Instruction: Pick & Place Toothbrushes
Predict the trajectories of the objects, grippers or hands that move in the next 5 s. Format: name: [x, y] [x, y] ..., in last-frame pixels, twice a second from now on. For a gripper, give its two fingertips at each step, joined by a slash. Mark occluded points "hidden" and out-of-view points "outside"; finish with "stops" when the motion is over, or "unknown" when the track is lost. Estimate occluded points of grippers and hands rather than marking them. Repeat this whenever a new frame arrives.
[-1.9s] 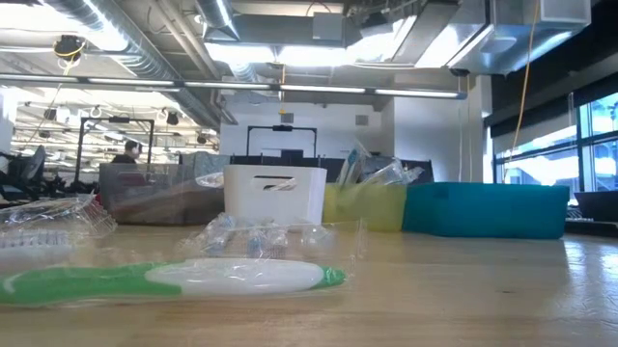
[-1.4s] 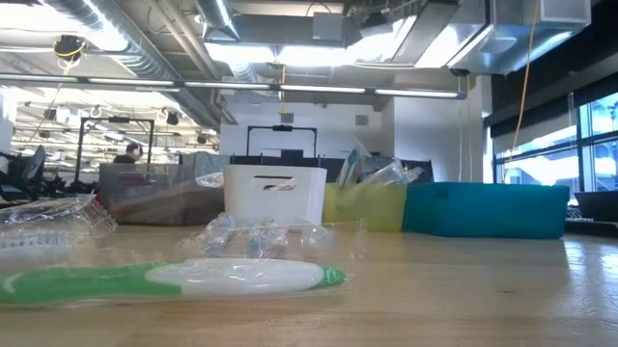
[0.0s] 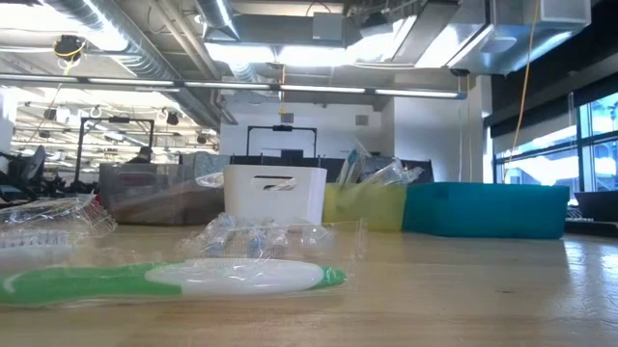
pink wrapped toothbrush: hidden hidden hidden hidden [182, 116] [193, 132] [178, 162] [162, 188] [159, 195] stops
robot's left gripper: outside outside outside [164, 58]/[165, 59] [172, 104]/[173, 104] [190, 147]/[191, 147] [162, 177]/[162, 177] [160, 181]/[163, 182] [141, 159]/[146, 161] [121, 124]/[122, 127] [98, 97]/[98, 102]
robot's right gripper: outside outside outside outside outside outside outside outside outside [326, 67]/[340, 87] [282, 173]/[313, 182]

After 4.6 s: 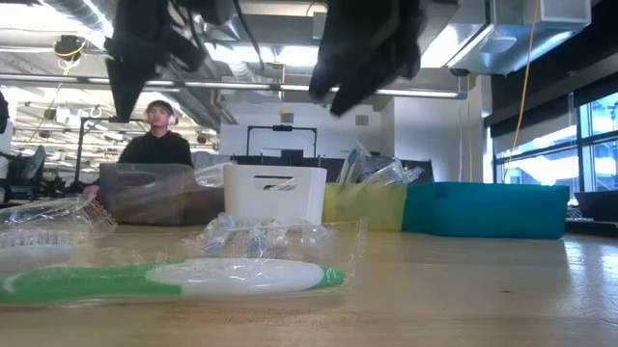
blue wrapped toothbrush: [313, 235] [317, 236] [321, 237] [339, 231] [366, 222] [394, 212] [395, 173] [396, 134] [393, 132] [388, 155] [384, 173]
blue wrapped toothbrush: [216, 235] [216, 235] [216, 235] [205, 235] [185, 235] [166, 235] stops
robot's left gripper: [119, 117]/[121, 120] [95, 97]/[94, 102] [101, 88]/[101, 90] [112, 84]/[112, 83] [125, 71]/[126, 69] [131, 71]/[132, 70] [144, 76]/[145, 79] stops
robot's right gripper: [317, 91]/[335, 109] [284, 193]/[314, 198] [298, 219]/[322, 218] [310, 258]/[329, 251] [318, 255]/[320, 254] [360, 223]/[361, 223] [404, 146]/[404, 146] [387, 111]/[388, 111] [378, 144]/[379, 144] [367, 184]/[368, 184] [347, 182]/[357, 185]

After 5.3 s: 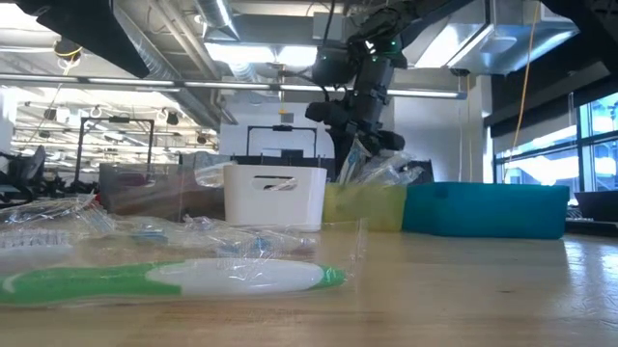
green wrapped toothbrush: hidden hidden hidden hidden hidden hidden hidden hidden hidden [157, 66] [168, 26]
robot's left gripper: [145, 75]/[145, 76] [146, 74]/[147, 75] [115, 73]/[107, 72] [67, 98]/[69, 88] outside outside outside outside [101, 186]/[101, 186] [219, 26]/[220, 25] outside
robot's right gripper: [338, 176]/[349, 179] [334, 140]/[340, 144] [331, 100]/[333, 103] [361, 45]/[362, 46] outside outside outside/[376, 1] outside/[376, 2] outside outside outside

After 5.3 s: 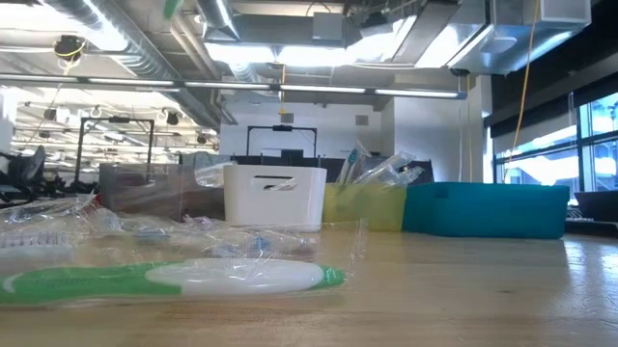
green wrapped toothbrush: [174, 3] hidden hidden hidden [432, 94] [476, 92] hidden hidden hidden hidden hidden
robot's left gripper: outside outside outside outside outside outside outside outside outside outside [173, 35]/[156, 28]
robot's right gripper: outside outside outside outside [371, 9]/[371, 12] [475, 94]/[475, 95] [455, 108]/[456, 108] [449, 146]/[451, 146] [443, 166]/[450, 165] [447, 169]/[458, 167] [456, 147]/[467, 146]

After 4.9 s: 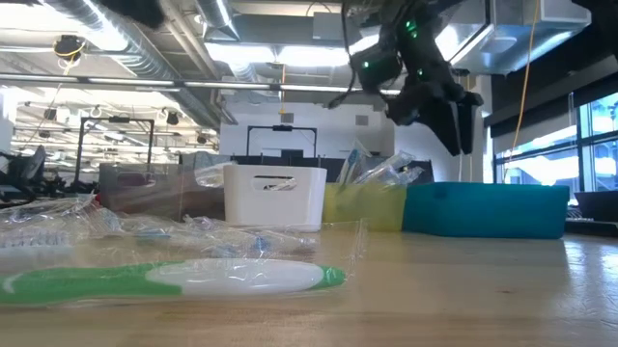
blue wrapped toothbrush: [166, 235] [166, 235] [166, 235] [166, 235] [166, 235] [166, 235] [178, 237] [191, 187] [204, 92] [214, 10] hidden
robot's left gripper: [154, 20]/[131, 9] [171, 53]/[152, 51] [176, 116]/[140, 116] [171, 152]/[119, 147] [155, 218]/[98, 231] [156, 239]/[107, 253] [130, 250]/[123, 253] [154, 197]/[153, 197] [232, 74]/[232, 74] outside outside
robot's right gripper: [457, 156]/[469, 154] [460, 88]/[471, 91] [462, 13]/[469, 24] outside outside outside outside outside outside outside outside

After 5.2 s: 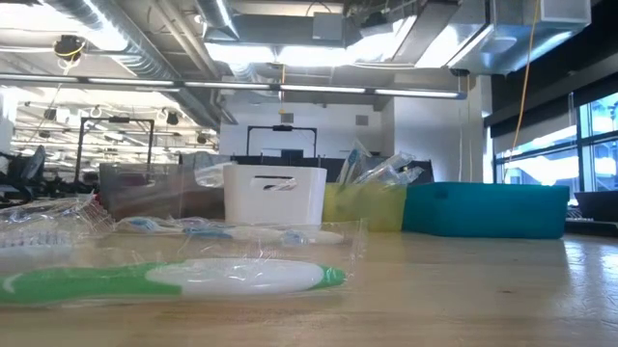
blue wrapped toothbrush: hidden hidden hidden [357, 17] [364, 53] [372, 78] [368, 107] [358, 145] [355, 152] [351, 165] [360, 178]
robot's right gripper: outside outside outside outside [380, 42]/[381, 41] [379, 45]/[380, 46] [372, 92]/[374, 92] [364, 119]/[365, 119] [361, 124]/[363, 124] [355, 135]/[360, 138] [346, 122]/[358, 129]

